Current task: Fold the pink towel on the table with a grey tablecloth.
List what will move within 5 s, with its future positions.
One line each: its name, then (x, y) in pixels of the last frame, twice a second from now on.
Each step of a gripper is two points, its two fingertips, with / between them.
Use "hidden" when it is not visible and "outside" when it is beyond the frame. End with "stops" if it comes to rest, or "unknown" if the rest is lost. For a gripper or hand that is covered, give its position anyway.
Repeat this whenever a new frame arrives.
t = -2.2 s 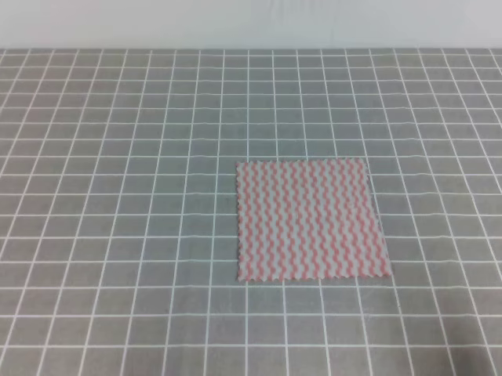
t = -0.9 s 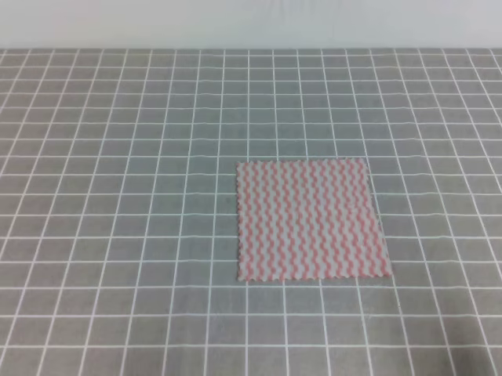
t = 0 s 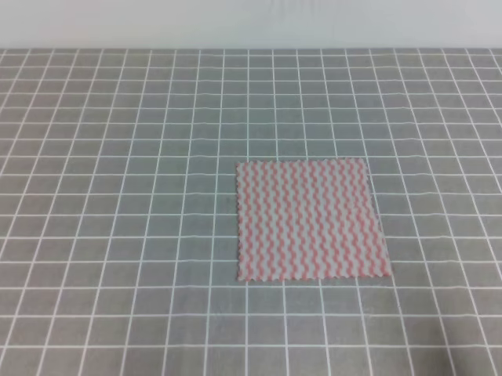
left gripper: outside outside outside outside outside (55, 243)/(53, 224) (187, 221)/(192, 208) (213, 224)/(221, 212) (242, 234)/(250, 222) (242, 240)/(252, 227) (243, 264)/(258, 249)
right gripper: outside outside outside outside outside outside (459, 211)/(457, 188) (396, 253)/(376, 232) (375, 267)/(360, 242) (375, 262)/(357, 237) (369, 234)/(351, 211)

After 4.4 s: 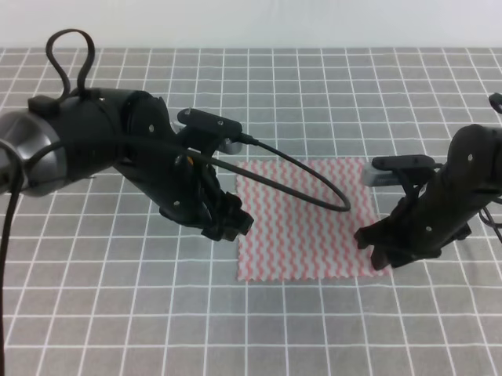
pink zigzag towel: (307, 220) (303, 215) (299, 209) (296, 206) (296, 206) (297, 204) (300, 200) (302, 196) (303, 193) (304, 187) (304, 183)
left gripper: (242, 235)/(251, 222) (243, 259)/(256, 245) (244, 283)/(262, 267) (251, 303)/(270, 287) (265, 301)/(279, 284) (259, 296)/(276, 282) (248, 273)/(274, 266) (253, 253)/(279, 245) (251, 237)/(275, 230) (249, 219)/(272, 211) (246, 207)/(270, 199)
right gripper: (376, 268)/(358, 243) (370, 240)/(352, 216) (364, 212)/(346, 189) (360, 195)/(342, 173) (359, 194)/(341, 172) (358, 192)/(340, 170) (363, 189)/(345, 168) (367, 189)/(347, 169) (365, 188)/(344, 169) (361, 179)/(339, 162) (358, 171)/(336, 156)

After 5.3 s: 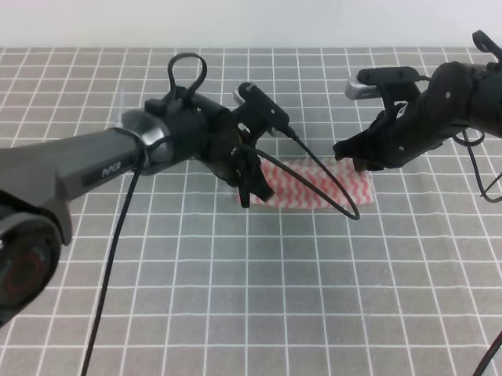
pink zigzag towel: (304, 183) (304, 183) (304, 182) (304, 179) (303, 179) (303, 179) (303, 180) (303, 180) (301, 182) (292, 188) (283, 195)
left gripper: (246, 207)/(268, 199) (247, 208)/(269, 200) (248, 211)/(270, 202) (242, 206)/(263, 194) (230, 191)/(249, 179) (254, 184)/(273, 173) (260, 187)/(278, 177) (258, 192)/(276, 183) (254, 196)/(273, 187) (243, 197)/(264, 187) (232, 198)/(255, 186)
right gripper: (358, 170)/(336, 155) (357, 173)/(335, 158) (354, 170)/(334, 157) (365, 159)/(347, 146) (375, 152)/(360, 135) (361, 157)/(352, 138) (357, 167)/(348, 146) (356, 176)/(347, 155) (355, 182)/(345, 161) (354, 172)/(343, 150) (352, 162)/(342, 140)

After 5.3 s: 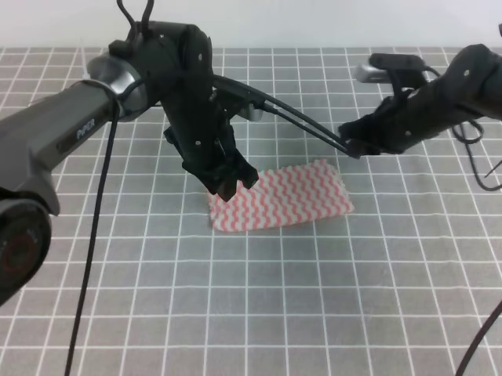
left gripper: (226, 199)/(250, 186) (237, 176)/(260, 170) (233, 191)/(256, 182) (229, 202)/(256, 194) (229, 206)/(256, 198) (229, 206)/(256, 198) (229, 206)/(256, 198) (229, 206)/(256, 198) (229, 206)/(256, 198) (226, 173)/(251, 168) (223, 135)/(246, 131)
right gripper: (351, 156)/(341, 133) (324, 169)/(312, 152) (324, 163)/(313, 147) (338, 179)/(328, 157) (337, 195)/(327, 169) (338, 200)/(325, 174) (341, 195)/(326, 171) (334, 194)/(324, 169) (333, 194)/(320, 169) (328, 186)/(316, 159) (309, 180)/(300, 152)

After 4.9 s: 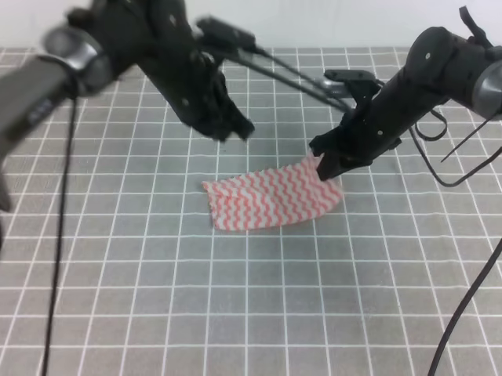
pink zigzag towel: (274, 197) (253, 201) (246, 204) (239, 203) stops
left gripper: (223, 140)/(246, 137) (223, 113)/(244, 109) (222, 112)/(243, 109) (219, 112)/(240, 109) (217, 120)/(238, 116) (207, 76)/(224, 70) (198, 33)/(210, 23) (118, 149)/(125, 132) outside outside outside
right gripper: (322, 178)/(313, 150) (257, 188)/(250, 161) (232, 199)/(224, 175) (220, 201)/(216, 177) (215, 189)/(211, 179) (257, 111)/(253, 99) (299, 33)/(296, 20) (369, 20)/(364, 11) (431, 58)/(430, 45) outside (497, 168)/(496, 158)

